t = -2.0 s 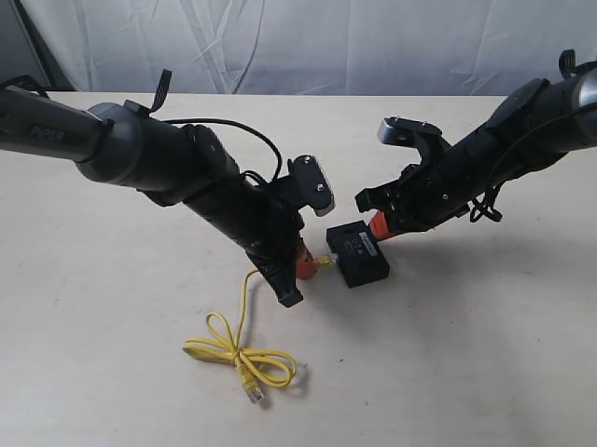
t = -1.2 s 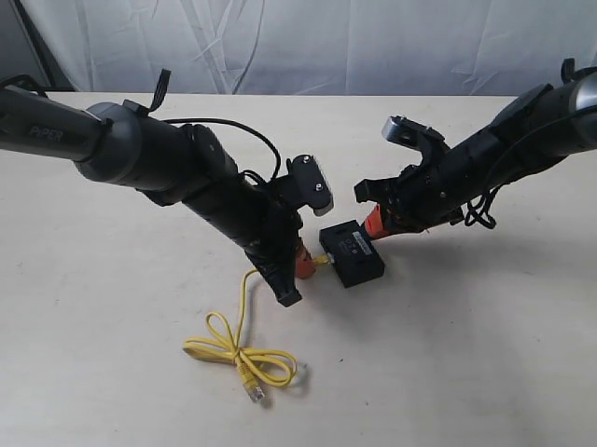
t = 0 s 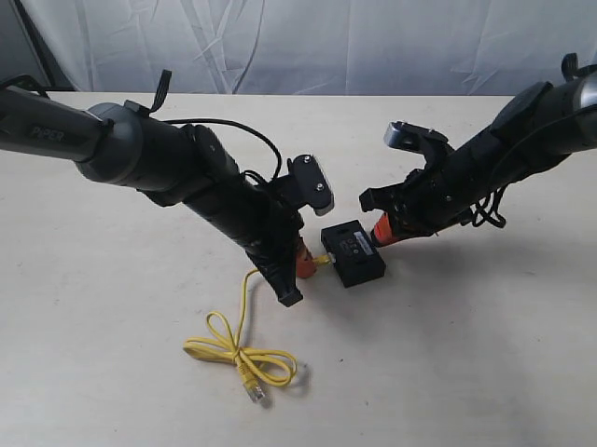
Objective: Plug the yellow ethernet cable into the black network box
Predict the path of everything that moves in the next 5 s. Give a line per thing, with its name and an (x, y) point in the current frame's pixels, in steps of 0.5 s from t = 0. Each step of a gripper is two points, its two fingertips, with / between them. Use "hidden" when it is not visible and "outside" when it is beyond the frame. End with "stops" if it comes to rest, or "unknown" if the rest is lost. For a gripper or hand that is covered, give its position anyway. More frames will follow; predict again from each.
robot's left gripper: (311, 268)/(314, 275) (311, 268)/(314, 275) (311, 268)/(313, 275) (306, 252)/(316, 281) (310, 229)/(320, 260) (306, 204)/(316, 230) (309, 215)/(309, 215) (249, 174)/(249, 175) (116, 180)/(117, 180) (97, 191)/(98, 191) (93, 191)/(93, 191)
robot's right gripper: (371, 242)/(371, 242) (365, 243)/(365, 243) (378, 224)/(378, 224) (378, 225)/(378, 225) (378, 225)/(378, 225) (379, 223)/(379, 223) (379, 223)/(379, 223) (379, 223)/(379, 223) (377, 227)/(377, 227) (411, 219)/(411, 219) (516, 225)/(516, 225)

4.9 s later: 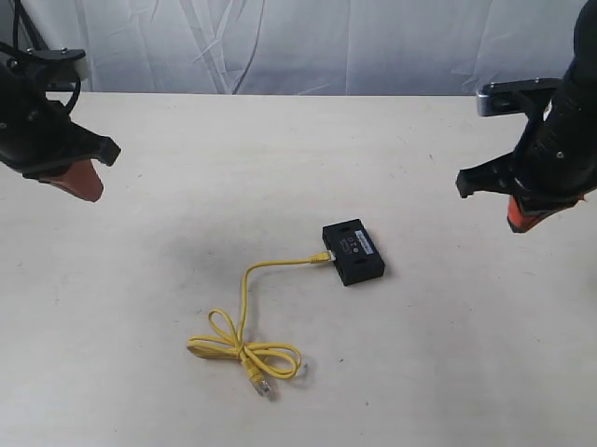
robot's left gripper: (97, 194)/(97, 194) (54, 135)/(55, 135) (20, 106)/(20, 106) outside outside outside stops
robot's right gripper: (511, 228)/(511, 228) (529, 204)/(529, 204) outside outside outside outside outside outside outside outside outside

